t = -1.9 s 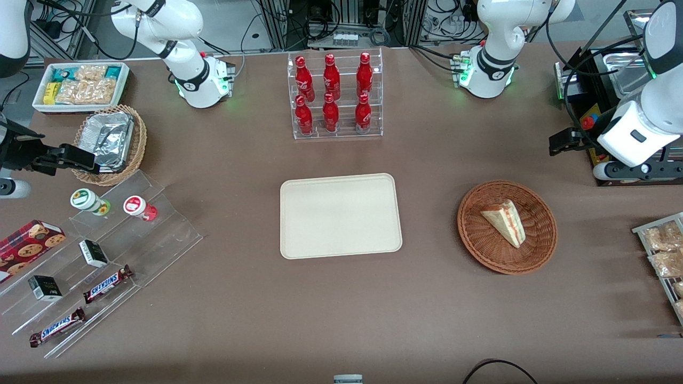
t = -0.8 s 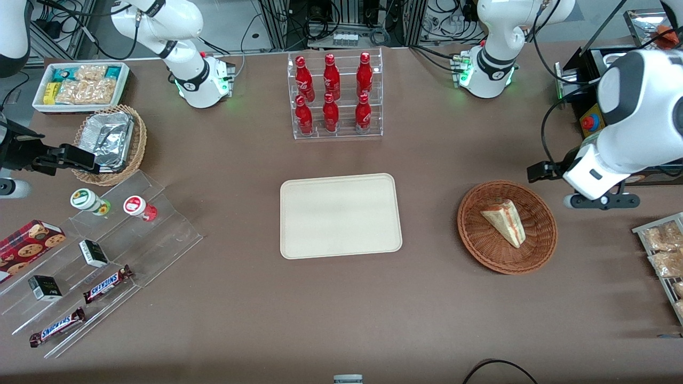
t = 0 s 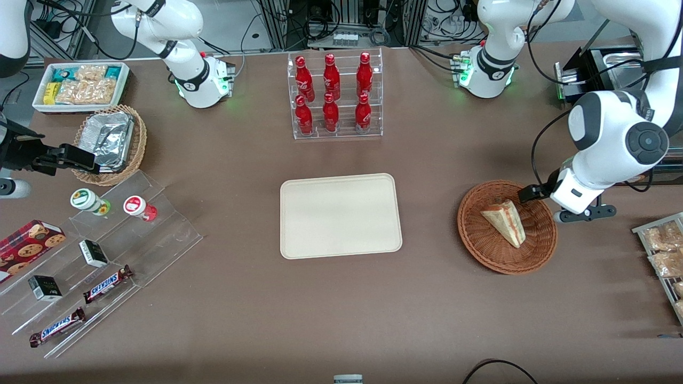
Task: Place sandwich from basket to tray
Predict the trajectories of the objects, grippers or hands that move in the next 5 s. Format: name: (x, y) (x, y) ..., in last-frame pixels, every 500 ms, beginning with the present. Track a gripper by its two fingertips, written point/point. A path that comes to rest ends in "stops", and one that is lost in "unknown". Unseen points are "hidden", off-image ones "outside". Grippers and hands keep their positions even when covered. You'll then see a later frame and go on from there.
triangular sandwich: (505, 222) (505, 222) (505, 222) (505, 222) (505, 222) (505, 222) (505, 222) (512, 222) (480, 224) (421, 220) (370, 212)
gripper: (522, 200)/(554, 196) (515, 215)/(539, 199) (501, 222)/(521, 203) (500, 220)/(521, 201) (497, 220)/(517, 202) (494, 221)/(514, 204) (499, 217)/(507, 210) (508, 213)/(511, 209) (482, 215)/(486, 213) (415, 206)/(421, 204) (362, 197)/(367, 196)

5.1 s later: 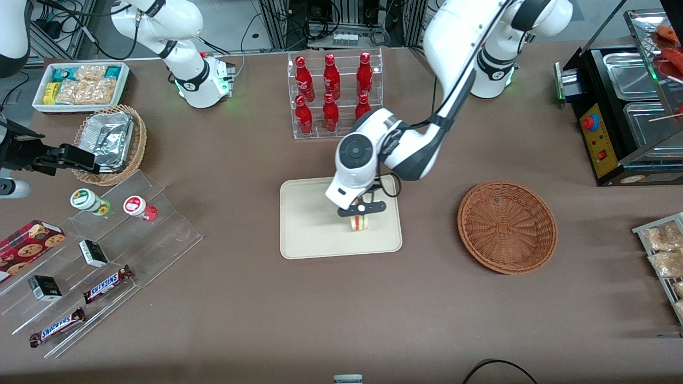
gripper: (355, 195)/(360, 194) (346, 194)/(351, 193) (344, 194)/(349, 193) (341, 195)/(352, 193) (331, 195)/(358, 190) (328, 183)/(360, 178) (389, 199)/(425, 203) (469, 209)/(507, 217) (526, 198)/(566, 203) (545, 164)/(587, 167) (557, 156)/(601, 159)

